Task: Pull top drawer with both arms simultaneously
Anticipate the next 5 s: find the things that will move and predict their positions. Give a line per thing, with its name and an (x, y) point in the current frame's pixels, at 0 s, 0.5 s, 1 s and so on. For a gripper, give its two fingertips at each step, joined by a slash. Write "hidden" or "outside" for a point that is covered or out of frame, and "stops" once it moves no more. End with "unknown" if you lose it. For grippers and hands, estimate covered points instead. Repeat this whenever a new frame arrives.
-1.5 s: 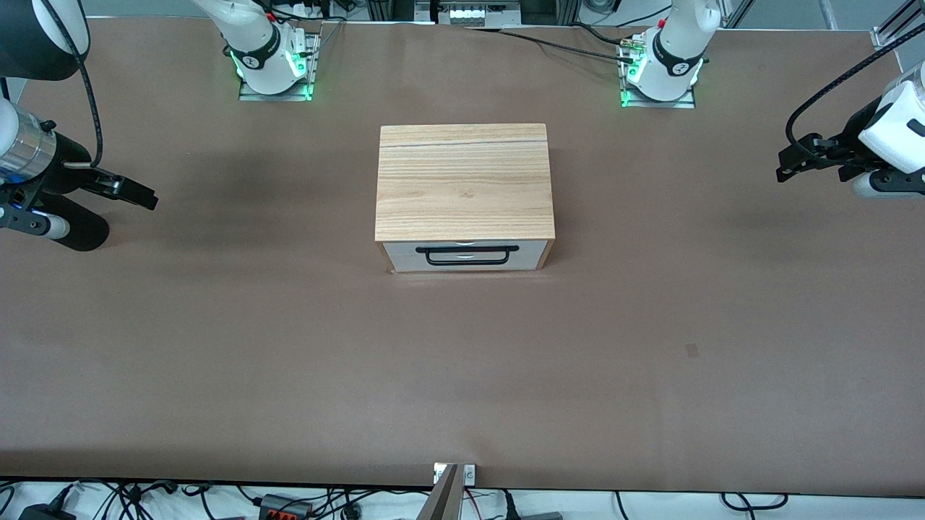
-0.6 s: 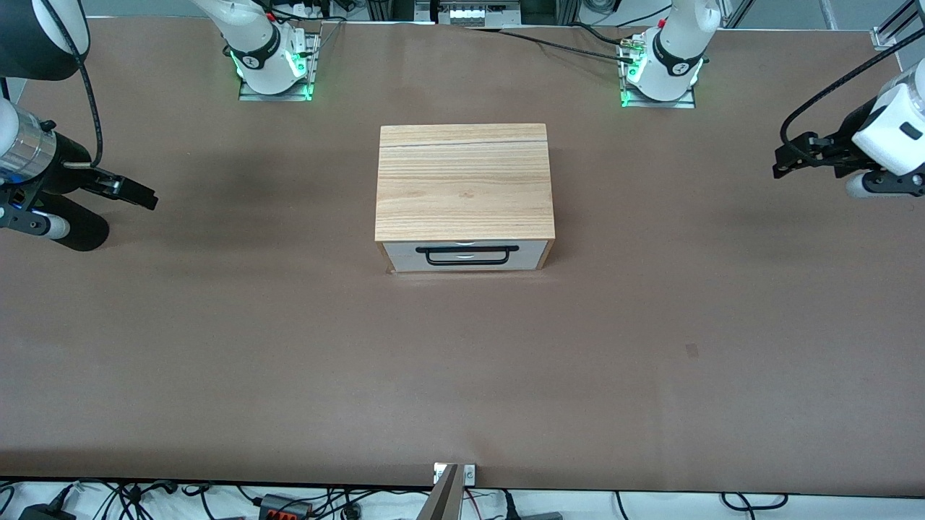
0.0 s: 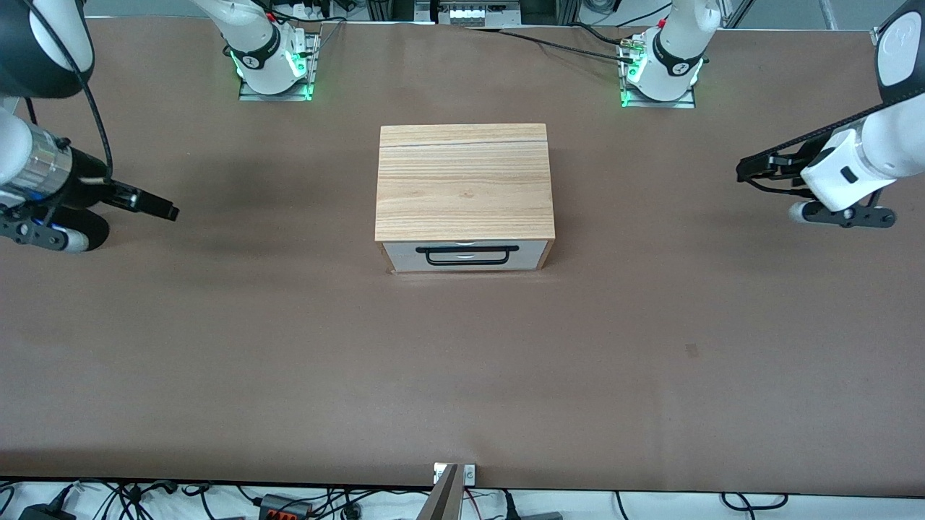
robot's left gripper: (737, 176)/(787, 181) (683, 196)/(702, 215) (633, 237)/(633, 256) (578, 253)/(569, 271) (546, 266)/(544, 282) (512, 268)/(514, 281) (500, 263)/(502, 275) (487, 262)/(488, 269) stops
robot's right gripper: (130, 202)/(174, 216) (192, 259)/(229, 271) (285, 283)/(301, 299) (348, 300)/(361, 311) (394, 285)/(412, 289) (411, 295)/(422, 294) (431, 280)/(444, 275) (431, 258)/(436, 253) (430, 261)/(431, 256) (444, 262)/(444, 258) (444, 262)/(444, 260)

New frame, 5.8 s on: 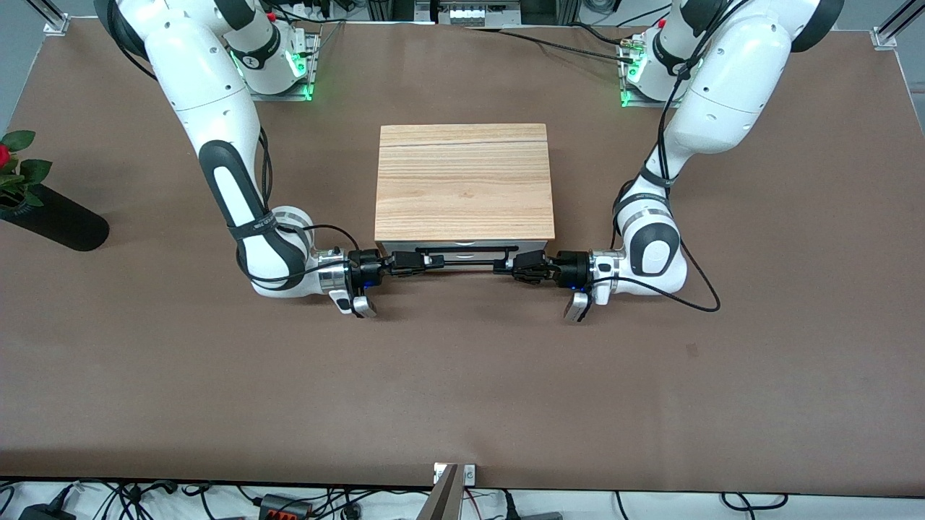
white-front top drawer with black handle: (465, 250) (465, 252) (465, 256) (465, 260) (464, 264) (464, 267) (456, 273) (438, 285) stops
wooden cabinet: (464, 196) (464, 196) (464, 196) (464, 196) (464, 196) (464, 196) (457, 201) (442, 211) stops
robot's left gripper: (492, 266)/(492, 269) (493, 271)/(493, 274) (493, 281)/(492, 284) (493, 292)/(493, 294) (493, 301)/(493, 303) (493, 308)/(493, 310) (495, 310)/(494, 313) (522, 314)/(518, 324) (527, 314)/(523, 326) (555, 305)/(558, 319) (589, 290)/(605, 308)
robot's right gripper: (444, 262)/(444, 260) (444, 267)/(444, 265) (443, 276)/(443, 274) (442, 286)/(442, 284) (441, 295)/(442, 294) (441, 302)/(442, 301) (439, 305)/(439, 304) (403, 331)/(404, 331) (388, 333)/(393, 338) (371, 340)/(380, 349) (325, 347)/(345, 358)

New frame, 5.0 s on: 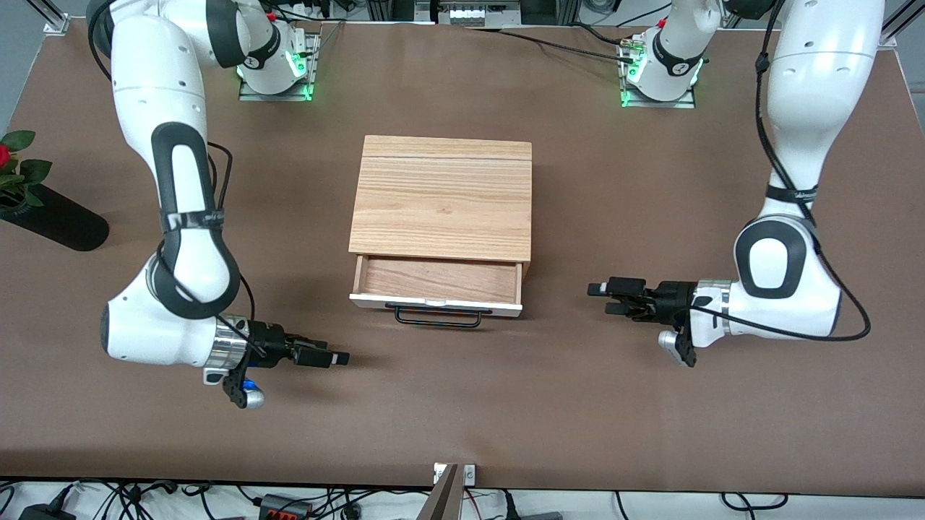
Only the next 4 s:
robot's left gripper: (589, 290)/(605, 308) (643, 266)/(670, 285) (722, 248)/(765, 268) (774, 234)/(831, 248) (807, 242)/(868, 243) (821, 224)/(884, 231) (790, 210)/(850, 213) (789, 195)/(850, 199) (790, 193)/(851, 198)
robot's right gripper: (325, 347)/(345, 358) (273, 344)/(306, 359) (205, 319)/(243, 339) (140, 289)/(184, 307) (115, 237)/(164, 245) (108, 211)/(159, 221) (98, 206)/(150, 216) stops

